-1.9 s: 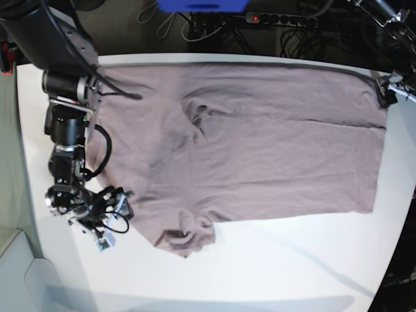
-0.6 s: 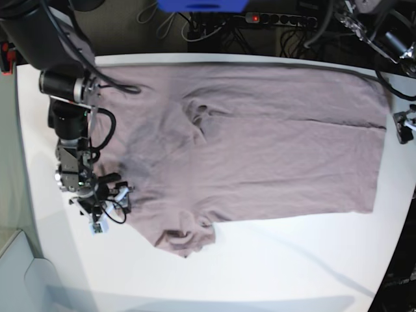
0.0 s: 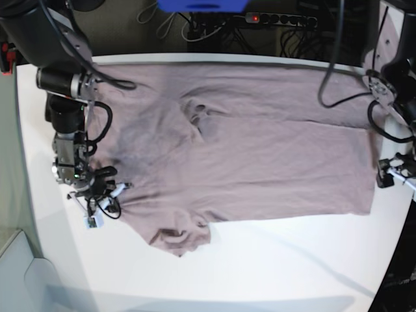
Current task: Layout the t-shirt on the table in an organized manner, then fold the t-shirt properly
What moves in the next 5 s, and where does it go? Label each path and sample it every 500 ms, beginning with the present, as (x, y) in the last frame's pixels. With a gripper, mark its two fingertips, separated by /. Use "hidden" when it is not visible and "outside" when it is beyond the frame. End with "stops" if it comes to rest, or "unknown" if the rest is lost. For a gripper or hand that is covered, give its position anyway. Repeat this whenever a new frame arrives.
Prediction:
mauve t-shirt: (228, 146) (222, 146) (222, 147) (221, 147) (221, 145) (223, 139) (225, 129) (223, 116) (221, 110) (220, 106) (223, 103)
robot's left gripper: (411, 175)/(383, 182) (383, 188)/(353, 191) (360, 193)/(329, 194) (351, 191)/(342, 192) (347, 190)/(347, 190) (352, 195)/(351, 195) (357, 192)/(356, 191) (367, 168)/(366, 168) (367, 148)/(366, 148) (361, 125)/(360, 125) (374, 126)/(373, 126)
robot's right gripper: (117, 205)/(116, 205) (108, 201)/(107, 201) (107, 201)/(106, 201) (107, 201)/(106, 201) (105, 199)/(104, 200) (107, 195)/(106, 196) (99, 173)/(98, 174) (79, 148)/(77, 149) (87, 118)/(86, 119) (90, 109)/(89, 110) (91, 110)/(90, 110)

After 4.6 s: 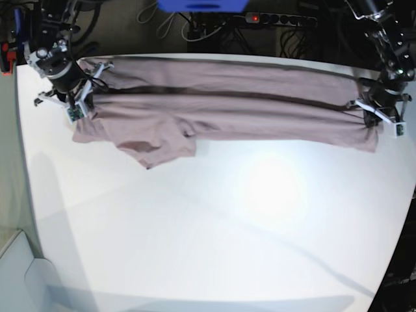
robot's left gripper: (368, 125)/(367, 125) (369, 119)/(368, 119) (365, 116)/(364, 116) (366, 115)/(358, 117) (363, 115)/(349, 118) (363, 115)/(349, 117) (363, 115)/(349, 118) (363, 115)/(349, 117) (363, 115)/(349, 117) (361, 106)/(346, 107) (361, 99)/(355, 100)
robot's right gripper: (90, 109)/(89, 110) (92, 106)/(91, 107) (90, 103)/(84, 106) (67, 120)/(49, 128) (128, 159)/(108, 172) (160, 140)/(144, 154) (132, 145)/(132, 146) (130, 85)/(129, 86) (114, 83)/(113, 83) (122, 78)/(107, 89) (133, 83)/(116, 94)

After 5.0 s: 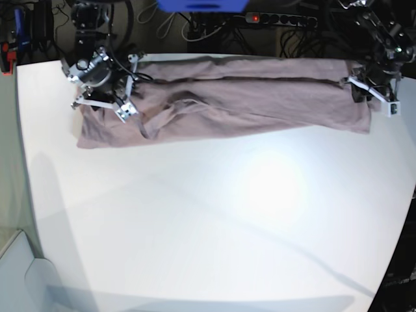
mauve t-shirt: (220, 99) (220, 105) (215, 137) (215, 135) (215, 132) (215, 132) (215, 133) (215, 133) (214, 133) (213, 134) (190, 138)
robot's left gripper: (361, 99)/(355, 100) (356, 113)/(355, 113) (344, 144)/(344, 144) (358, 138)/(357, 138) (354, 120)/(353, 121) (369, 137)/(357, 141) (386, 130)/(363, 134) (377, 127)/(353, 134) (359, 129)/(357, 130) (358, 139)/(356, 139) (297, 167)/(293, 167)
robot's right gripper: (133, 83)/(116, 94) (132, 87)/(116, 98) (118, 116)/(102, 124) stops

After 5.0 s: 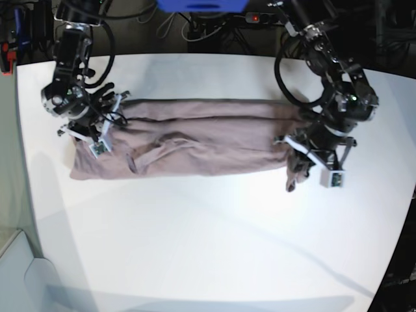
mauve t-shirt: (190, 138) (182, 138) (173, 138) (162, 134) (151, 130) (136, 124) (132, 122) (133, 122) (134, 123) stops
robot's left gripper: (297, 167)/(293, 167) (212, 156)/(209, 155) (201, 162)/(198, 161) (199, 163)/(188, 160) (246, 175)/(222, 173) (276, 149)/(249, 149) (241, 158)/(218, 155) (229, 156)/(213, 154) (242, 158)/(226, 157) (241, 161)/(224, 159) (239, 180)/(220, 177)
robot's right gripper: (118, 118)/(102, 126) (118, 118)/(101, 126) (118, 118)/(101, 126) (118, 118)/(101, 126) (109, 118)/(92, 126) (81, 115)/(57, 126) (49, 130)/(24, 134) (51, 133)/(25, 136) (53, 130)/(28, 131) (55, 125)/(30, 126) (63, 125)/(49, 125)

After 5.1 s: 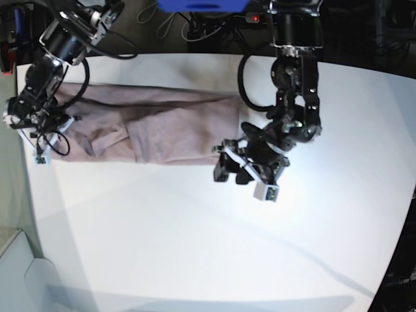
mauve t-shirt: (136, 125) (135, 124) (134, 124) (133, 124) (133, 125) (133, 125) (153, 128) (163, 128) (166, 128) stops
robot's left gripper: (236, 181)/(217, 178) (269, 150)/(251, 147) (271, 148)/(253, 145) (271, 149)/(253, 146) (273, 144)/(255, 142) (272, 140)/(254, 138) (280, 150)/(262, 147) (294, 152)/(275, 149) (294, 149)/(275, 146) (295, 151)/(276, 148) (295, 138)/(275, 135)
robot's right gripper: (61, 125)/(57, 125) (52, 127)/(50, 127) (61, 130)/(59, 130) (62, 123)/(39, 129) (61, 124)/(38, 128) (60, 124)/(38, 126) (79, 122)/(56, 125) (80, 130)/(55, 134) (85, 120)/(61, 125) (89, 121)/(65, 125) (92, 116)/(69, 117)

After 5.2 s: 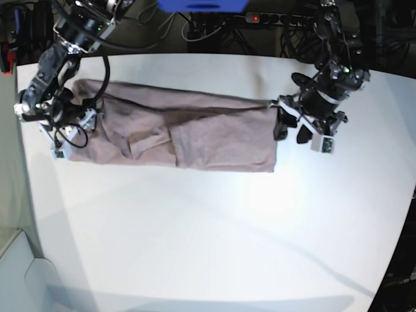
mauve t-shirt: (170, 129) (170, 131) (171, 133) (186, 138) (196, 140) (210, 142) (215, 145) (215, 142) (215, 140) (216, 137) (215, 136)
robot's left gripper: (295, 141)/(276, 137) (295, 133)/(275, 130) (297, 134)/(278, 130) (318, 139)/(299, 137) (295, 138)/(295, 138) (270, 148)/(270, 148) (267, 149)/(267, 149) (269, 146)/(269, 146) (293, 136)/(293, 136) (332, 107)/(332, 107) (326, 120)/(318, 122)
robot's right gripper: (97, 118)/(75, 118) (94, 122)/(91, 122) (93, 136)/(90, 137) (116, 155)/(113, 157) (132, 163)/(129, 165) (178, 166)/(175, 169) (239, 145)/(237, 148) (245, 135)/(244, 138) (250, 130)/(240, 148) (248, 136)/(230, 163) (202, 150)/(182, 173)

